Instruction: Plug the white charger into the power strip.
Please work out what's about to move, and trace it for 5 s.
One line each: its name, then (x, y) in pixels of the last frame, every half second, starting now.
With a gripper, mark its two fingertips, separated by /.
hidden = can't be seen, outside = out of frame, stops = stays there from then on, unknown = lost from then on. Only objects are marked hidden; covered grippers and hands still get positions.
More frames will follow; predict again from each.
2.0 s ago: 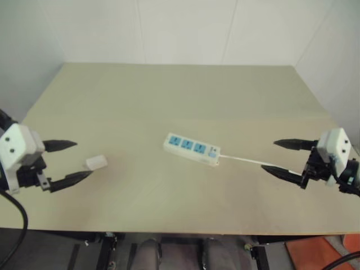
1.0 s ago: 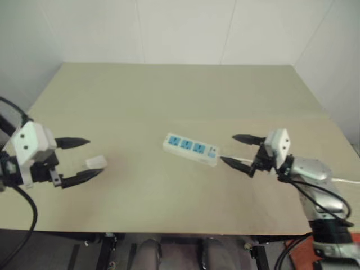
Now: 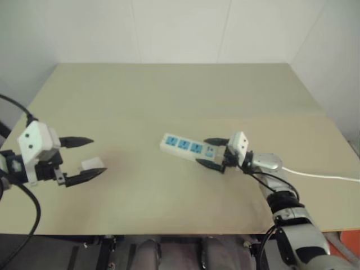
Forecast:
white power strip with blue sockets: (188, 149) (187, 150) (187, 150) (183, 158) (178, 169) (172, 179) (170, 181) (169, 179) stops
white charger: (92, 165) (90, 166) (90, 166) (90, 166) (89, 166) (89, 166) (88, 166) (88, 166) (88, 166) (88, 166) (114, 155)
left gripper: (94, 141)/(107, 168) (94, 141)/(107, 169) (93, 140)/(106, 168) (88, 142)/(97, 170) (81, 145)/(86, 173) (74, 156)/(74, 182) (81, 147)/(81, 171) (94, 151)/(93, 172) (94, 157)/(96, 175) (97, 161)/(99, 173) (126, 150)/(126, 160)
right gripper: (204, 141)/(195, 160) (203, 145)/(195, 163) (202, 145)/(195, 163) (199, 151)/(193, 170) (194, 159)/(191, 180) (188, 166)/(187, 190) (187, 167)/(185, 190) (186, 166)/(184, 189) stops

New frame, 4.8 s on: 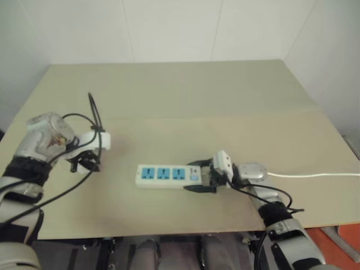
white charger: (88, 165) (154, 140) (172, 150) (184, 161) (181, 167) (179, 170) (178, 171) (174, 174) stops
left gripper: (100, 161)/(100, 171) (166, 134)/(165, 143) (182, 142)/(182, 152) (193, 150)/(193, 160) (190, 158)/(190, 167) (188, 161)/(188, 170) (187, 162)/(187, 171) (183, 165)/(183, 175) (181, 168)/(181, 178) (177, 168)/(178, 182) (173, 164)/(174, 187)

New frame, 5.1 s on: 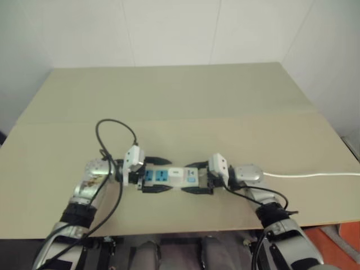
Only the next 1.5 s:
left gripper: (172, 163)/(173, 187) (149, 148)/(151, 175) (114, 155)/(116, 182) (101, 168)/(107, 196)
right gripper: (183, 167)/(181, 189) (188, 163)/(188, 186) (240, 152)/(236, 177) (281, 156)/(271, 181)

